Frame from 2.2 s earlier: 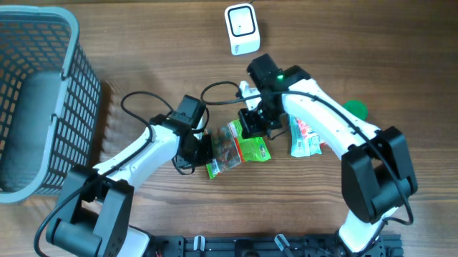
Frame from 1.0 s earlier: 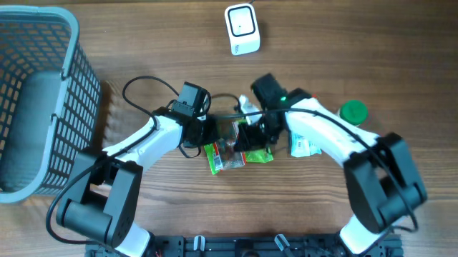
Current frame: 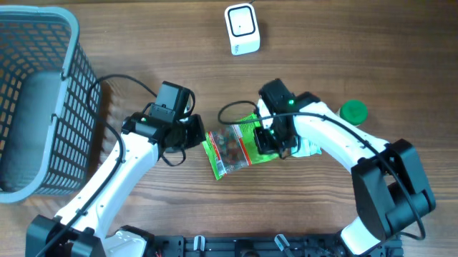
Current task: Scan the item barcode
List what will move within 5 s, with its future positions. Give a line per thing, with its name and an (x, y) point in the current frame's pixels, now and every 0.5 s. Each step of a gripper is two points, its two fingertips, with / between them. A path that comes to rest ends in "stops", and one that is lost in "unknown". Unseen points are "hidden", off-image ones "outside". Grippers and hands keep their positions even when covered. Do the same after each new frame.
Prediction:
green snack bag: (239, 146) (240, 146) (239, 145) (237, 143) (235, 140) (235, 139) (236, 139) (231, 143) (237, 132) (249, 111) (269, 55)
robot's left gripper: (199, 136)/(199, 136) (206, 162)/(206, 162) (211, 160)/(211, 159) (208, 149)/(208, 149) (204, 133)/(204, 133) (210, 141)/(210, 141) (210, 141)/(210, 141) (209, 141)/(209, 141) (198, 123)/(198, 123) (147, 87)/(153, 85) (123, 96)/(155, 81)
robot's right gripper: (261, 151)/(261, 150) (254, 141)/(269, 138) (248, 148)/(262, 148) (240, 139)/(251, 139) (244, 129)/(263, 130) (244, 135)/(261, 135) (239, 142)/(252, 143) (223, 143)/(232, 145) (234, 148)/(235, 149) (251, 118)/(252, 117) (271, 60)/(272, 60)

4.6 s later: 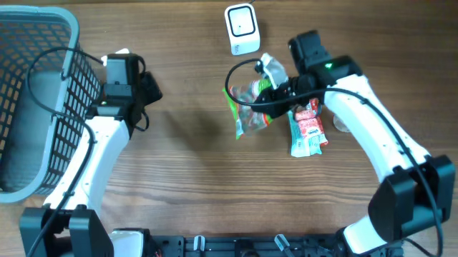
green snack bag: (252, 106) (273, 42) hidden hidden (239, 5) (238, 25) (254, 71) (256, 131) (260, 128) stops
robot's left gripper: (133, 90)/(153, 81) (123, 96)/(155, 81) stops
robot's right gripper: (255, 106)/(256, 106) (280, 34)/(281, 34) (264, 1)/(265, 0) (237, 1)/(238, 0) (239, 8)/(240, 7) (234, 17)/(235, 16) (267, 57)/(268, 56) (262, 132)/(266, 127) (260, 96)/(290, 81) (263, 80)/(296, 72) (264, 76)/(298, 68)

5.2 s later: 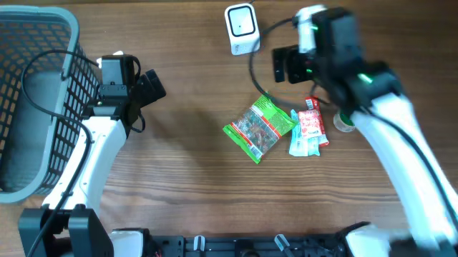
robot's left gripper: (123, 95)/(155, 81) (123, 95)/(155, 81) (123, 95)/(155, 81) (123, 95)/(155, 81) (123, 95)/(155, 81) (123, 95)/(155, 81) (123, 96)/(155, 82) (70, 113)/(112, 97) (74, 155)/(114, 144) (94, 124)/(136, 134) (119, 126)/(153, 129)
robot's right gripper: (276, 56)/(316, 47) (412, 139)/outside (374, 134)/(427, 127) (321, 131)/(357, 124) (315, 135)/(347, 131) stops

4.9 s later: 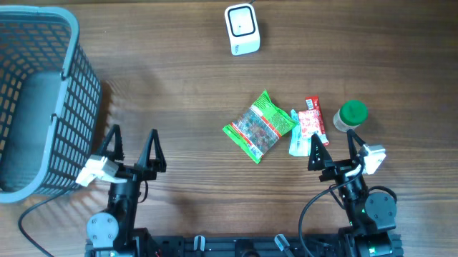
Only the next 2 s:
robot's left gripper: (117, 125)/(151, 129) (129, 136)/(162, 135) stops

